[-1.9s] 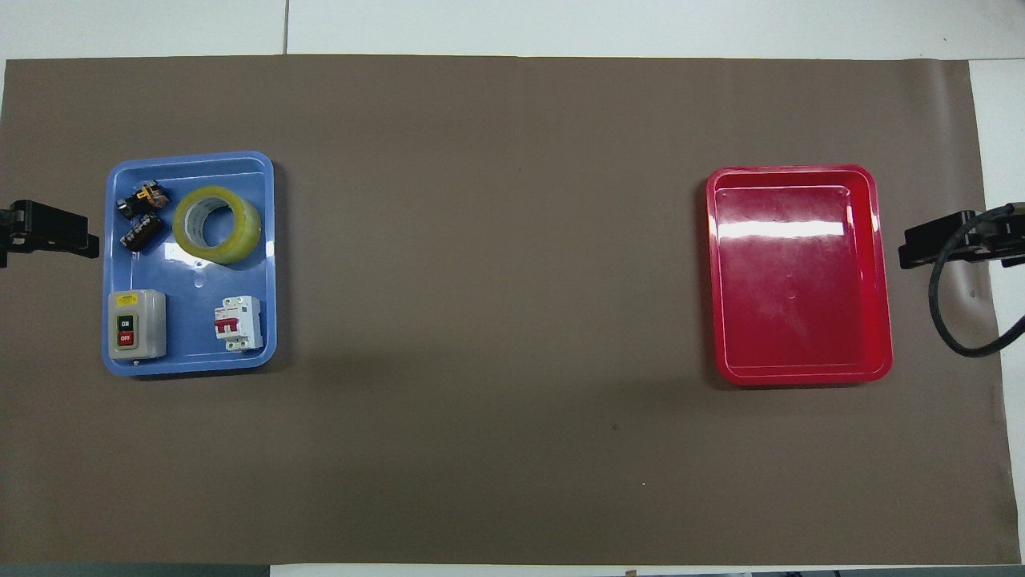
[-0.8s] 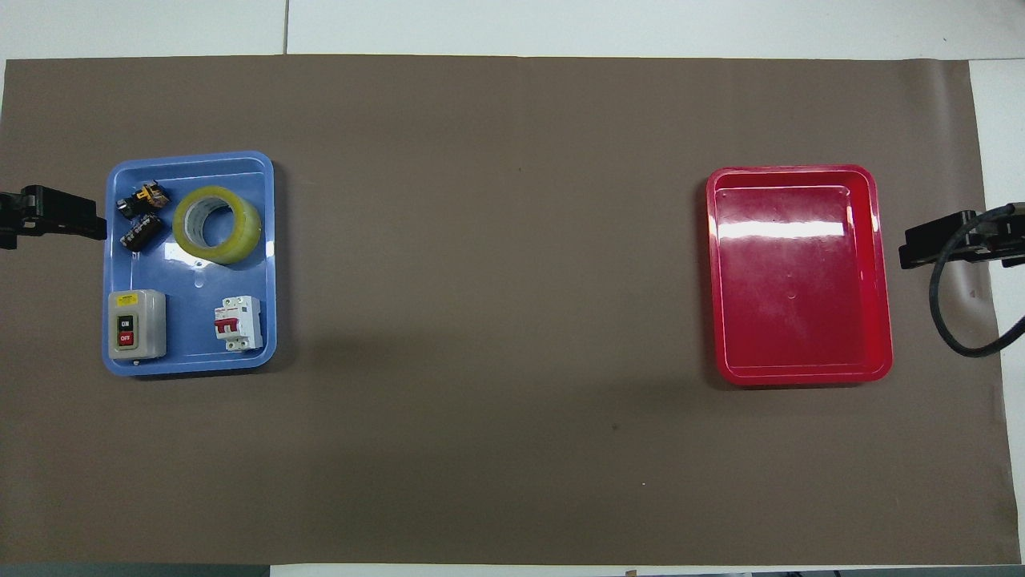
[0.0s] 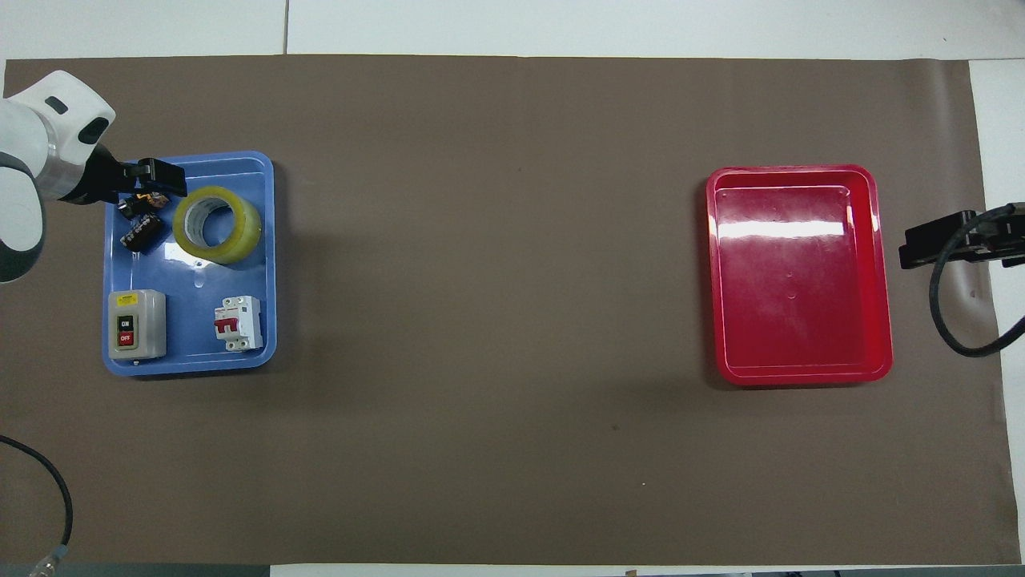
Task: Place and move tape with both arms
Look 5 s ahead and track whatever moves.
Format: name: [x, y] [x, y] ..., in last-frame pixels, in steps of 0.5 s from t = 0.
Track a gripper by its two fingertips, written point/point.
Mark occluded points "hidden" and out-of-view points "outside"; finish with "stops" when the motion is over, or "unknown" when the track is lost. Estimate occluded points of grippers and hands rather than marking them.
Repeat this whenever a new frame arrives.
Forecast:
yellow tape roll: [216, 224] [216, 224] [216, 224] [214, 220] [298, 217] [430, 235] [502, 263] [512, 266] stops
robot's left gripper: [173, 185]/[108, 192] [189, 210]/[130, 216] [204, 221]/[156, 226] [184, 226]/[171, 228] [260, 210]/[246, 214] [412, 234]/[399, 239] [475, 262]/[463, 265] [486, 267]/[474, 270] [480, 247]/[426, 262] [332, 226]/[263, 240] [177, 242]/[99, 254]
robot's right gripper: [1007, 254]/[910, 256] [1007, 254]/[910, 256] [1007, 254]/[910, 256] [1007, 254]/[910, 256] [1007, 254]/[910, 256] [1007, 254]/[910, 256] [1007, 254]/[910, 256] [1007, 254]/[910, 256] [1003, 256]/[907, 258] [893, 243]/[805, 249] [665, 237]/[595, 241]

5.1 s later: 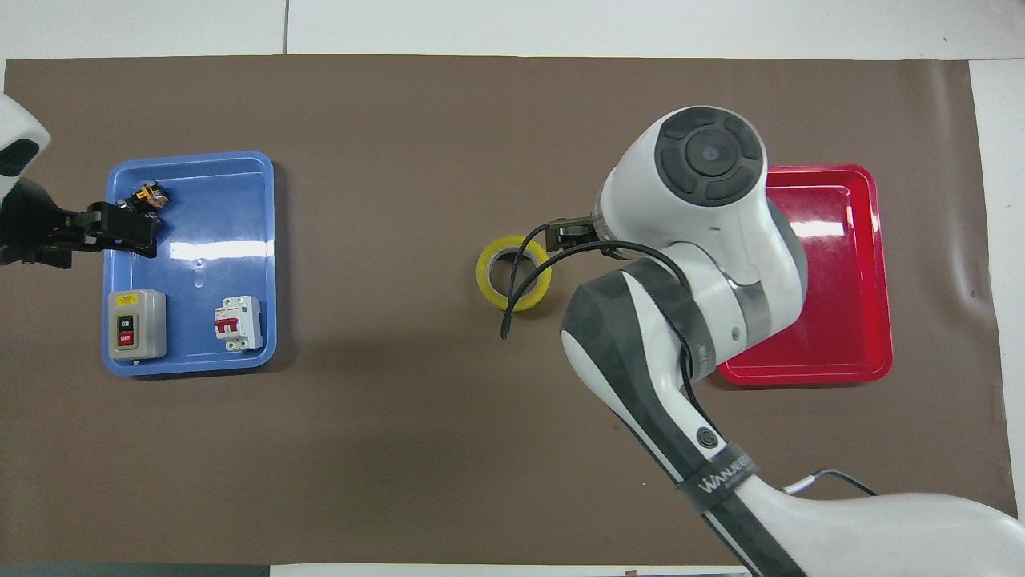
yellow tape roll: [514, 274] [514, 274] [514, 274] [516, 274] [530, 260] [698, 226] [783, 247] [791, 265] stops
robot's left gripper: [144, 245]/[62, 256] [89, 255]/outside stops
robot's right gripper: [635, 240]/[568, 244] [568, 258]/[511, 262] [571, 265]/[518, 277] [555, 271]/[533, 277] [570, 254]/[557, 257] [742, 215]/[728, 220] [822, 231]/[810, 237] [823, 247]/[811, 253] [830, 245]/[802, 257] [873, 214]/[806, 223] [956, 230]/[872, 225]

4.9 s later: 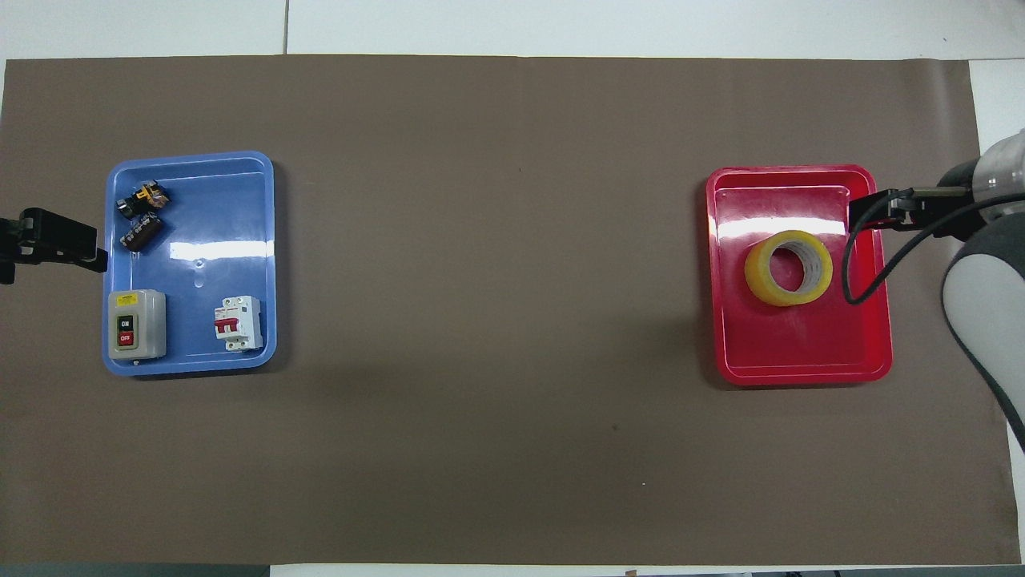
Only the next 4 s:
robot's right gripper: [935, 225]/[855, 222] [1019, 247]/[923, 230] [1010, 257]/[914, 242] [991, 256]/[895, 243] [991, 255]/[896, 242] [995, 254]/[900, 241] stops

